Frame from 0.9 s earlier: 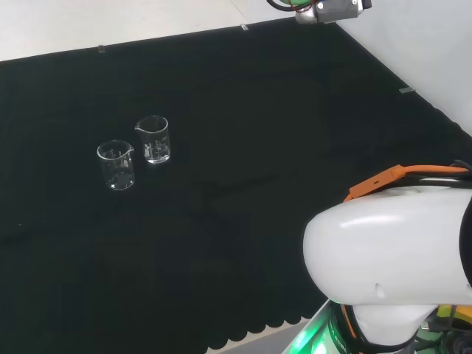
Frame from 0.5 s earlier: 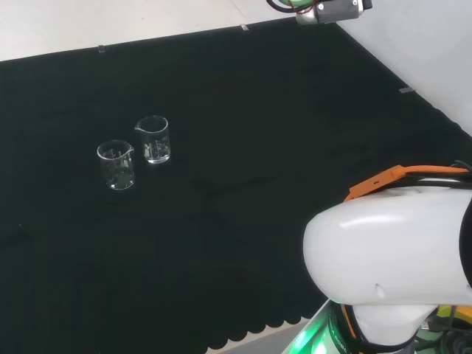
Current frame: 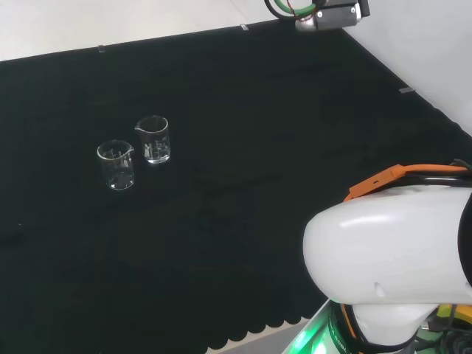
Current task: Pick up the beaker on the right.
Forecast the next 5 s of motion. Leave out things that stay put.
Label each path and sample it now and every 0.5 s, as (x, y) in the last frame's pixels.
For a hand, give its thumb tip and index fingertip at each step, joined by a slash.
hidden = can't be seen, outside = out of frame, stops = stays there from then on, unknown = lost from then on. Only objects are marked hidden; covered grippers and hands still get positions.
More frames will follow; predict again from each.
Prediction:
black and white robot hand: outside outside (230, 21)/(243, 4) (227, 53)/(235, 25) (209, 61)/(215, 27) (197, 78)/(201, 45) (189, 101)/(190, 71) (177, 115)/(172, 86) (174, 125)/(168, 95) (173, 134)/(167, 103) (170, 137)/(164, 106)

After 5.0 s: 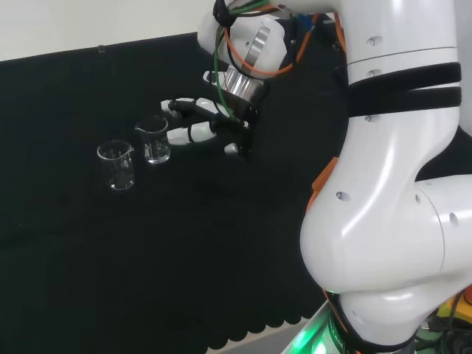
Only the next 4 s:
black and white robot hand: (170, 137)/(164, 106) (163, 140)/(158, 110) (158, 141)/(153, 111) (153, 142)/(148, 111) (150, 143)/(146, 111) (148, 143)/(144, 112) (147, 145)/(143, 114) (147, 145)/(141, 117) (145, 142)/(143, 121)

